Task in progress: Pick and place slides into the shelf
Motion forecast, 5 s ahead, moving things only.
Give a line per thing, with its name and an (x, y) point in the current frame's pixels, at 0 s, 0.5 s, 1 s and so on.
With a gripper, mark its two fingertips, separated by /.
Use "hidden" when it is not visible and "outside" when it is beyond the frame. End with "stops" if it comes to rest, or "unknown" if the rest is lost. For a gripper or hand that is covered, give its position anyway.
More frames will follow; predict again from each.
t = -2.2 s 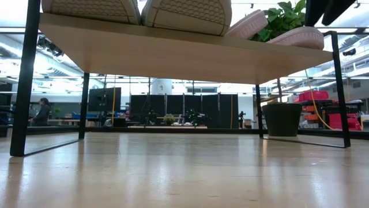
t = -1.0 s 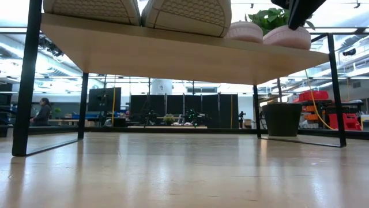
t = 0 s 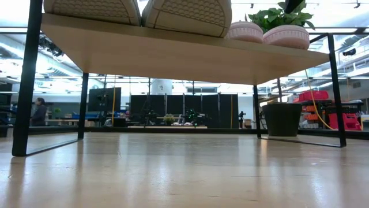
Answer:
robot's left gripper: outside outside outside (99, 16)/(99, 16) (98, 11)/(98, 11) (80, 1)/(80, 1) (86, 10)/(86, 10) (89, 21)/(89, 21) (90, 37)/(90, 37) (91, 45)/(91, 45) (91, 46)/(90, 44)
robot's right gripper: (279, 11)/(278, 11) (262, 2)/(262, 2) outside outside outside outside outside outside (251, 1)/(251, 2) (251, 2)/(251, 2) (254, 7)/(254, 7)

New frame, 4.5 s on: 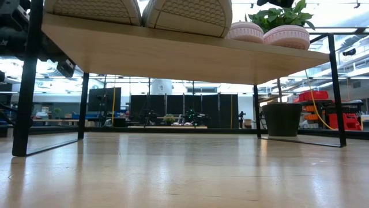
robot's right gripper: (251, 2)/(251, 2) (254, 7)/(254, 7) (276, 24)/(276, 24) (268, 43)/(268, 43) (275, 39)/(275, 39) (279, 40)/(279, 40) (277, 44)/(277, 44) (278, 46)/(278, 46) (282, 46)/(282, 46) stops

